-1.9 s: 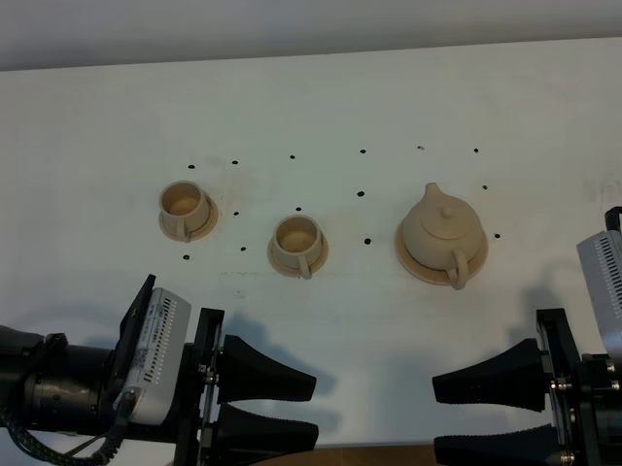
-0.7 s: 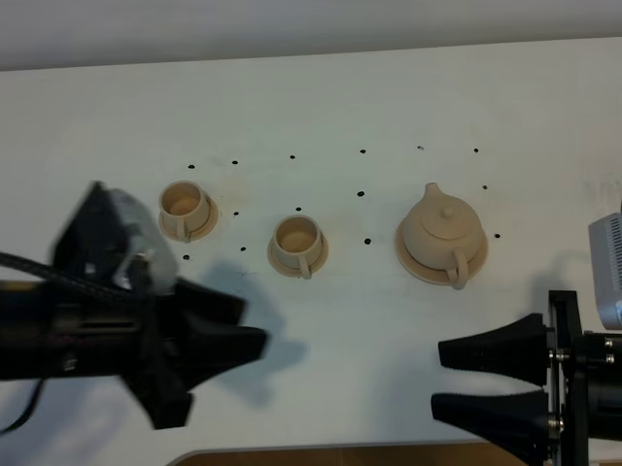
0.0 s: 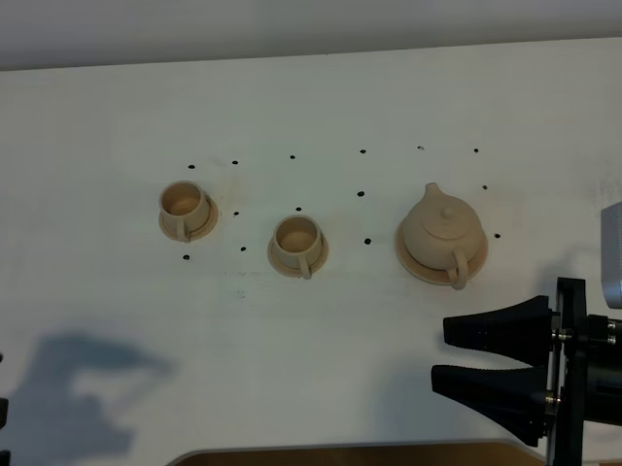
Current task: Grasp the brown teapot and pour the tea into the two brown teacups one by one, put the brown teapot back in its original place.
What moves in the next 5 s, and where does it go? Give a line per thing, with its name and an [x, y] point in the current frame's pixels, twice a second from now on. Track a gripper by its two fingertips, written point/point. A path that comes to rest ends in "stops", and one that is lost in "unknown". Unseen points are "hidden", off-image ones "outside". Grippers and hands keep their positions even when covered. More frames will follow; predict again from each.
right gripper: [444, 330]/[431, 379] [444, 328]/[431, 375] [444, 285]/[426, 320] [443, 242]/[422, 265] [446, 212]/[418, 224] [458, 222]/[416, 228] [469, 261]/[425, 267] [475, 268]/[432, 273] [477, 263]/[435, 268] [476, 262]/[436, 268] [470, 261]/[444, 267]

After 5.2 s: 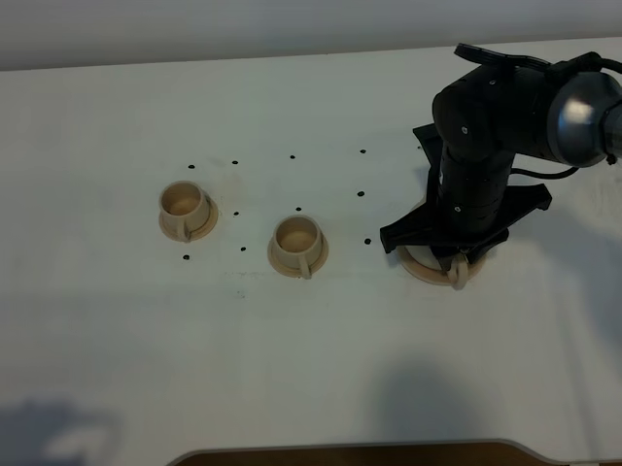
brown teapot: [443, 233] [444, 233] [444, 232] [443, 221] [425, 195] [371, 191] [351, 203] [348, 207] [346, 209] [344, 207] [342, 202]
right gripper: [466, 260]/[448, 266] [466, 262]/[454, 266] [466, 261]/[455, 265] [466, 252]/[455, 256] [456, 228]/[446, 232] [407, 209]/[401, 216] [387, 205]/[385, 213] [382, 201]/[383, 209] [380, 196]/[382, 204] [374, 184]/[378, 191] [369, 172]/[375, 179]

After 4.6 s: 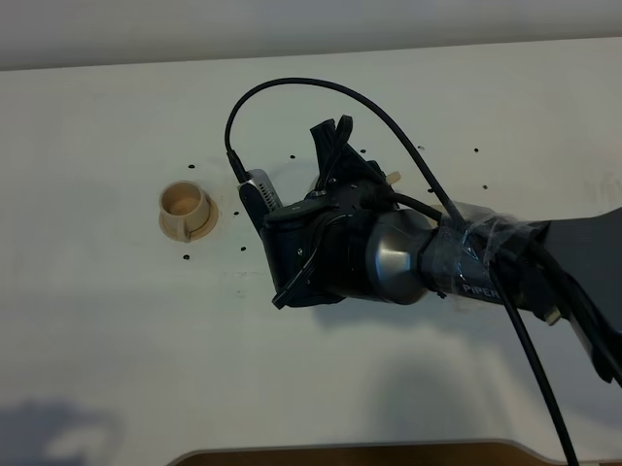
brown teapot: [343, 207] [341, 201] [339, 195] [337, 191] [335, 186] [333, 184] [339, 189] [338, 204] [337, 218] [336, 232] [298, 209]
right gripper: [372, 182]/[377, 188] [368, 169]/[374, 176] [364, 159]/[371, 165] [361, 151]/[368, 157] [356, 144]/[365, 149] [353, 141]/[362, 147] [366, 164]/[372, 171] [368, 192]/[370, 199] [370, 219]/[368, 226] [371, 246]/[366, 254] [333, 216]/[330, 224]

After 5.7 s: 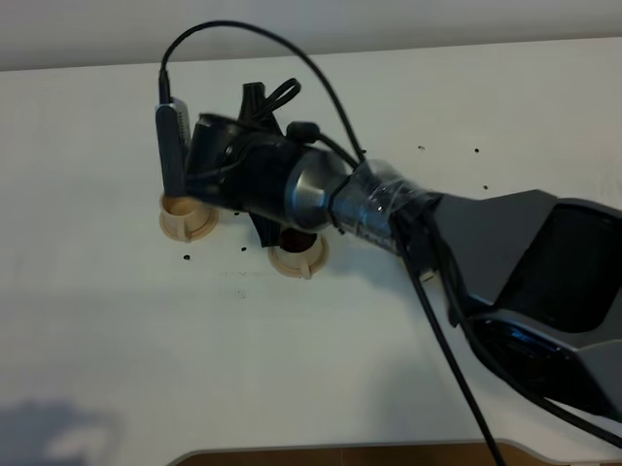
brown teapot: [241, 174] [233, 166] [224, 159] [219, 157] [216, 157] [215, 151] [215, 144] [214, 138] [211, 132] [208, 128] [206, 126]
right gripper: [275, 168]/[276, 177] [262, 153]/[266, 161] [250, 139]/[256, 146] [241, 130]/[249, 137] [235, 125]/[244, 131] [233, 116]/[242, 121] [230, 107]/[239, 112] [228, 98]/[237, 102] [223, 92]/[233, 96] [219, 86]/[229, 89] [215, 86]/[225, 89]

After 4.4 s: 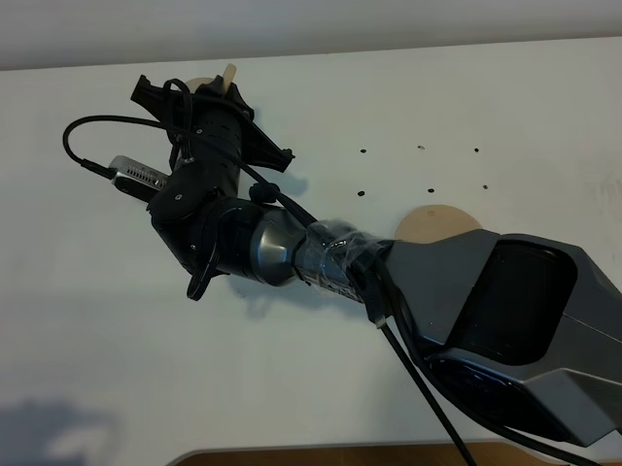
brown teapot: [209, 128] [204, 125] [213, 138] [223, 152] [224, 164] [208, 183] [209, 224] [204, 239] [312, 192] [423, 205] [442, 227]
right gripper: [220, 86]/[229, 89] [213, 83]/[223, 86] [229, 103]/[237, 107] [244, 123]/[251, 129] [253, 144]/[257, 152] [244, 179]/[243, 188] [244, 233]/[240, 241] [241, 258]/[233, 265] [344, 214]/[336, 220] [454, 236]/[445, 241] [469, 264]/[459, 269]

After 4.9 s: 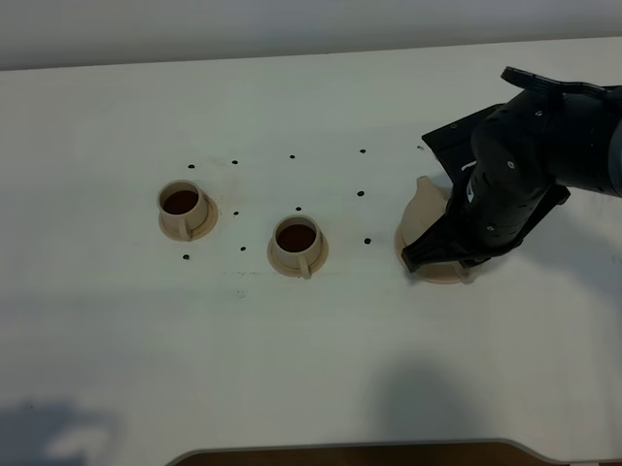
right gripper: [469, 263]/[460, 268] [468, 268]/[458, 272] [469, 268]/[457, 273] [512, 265]/[478, 277] [593, 344]/[556, 340] outside outside outside outside outside outside

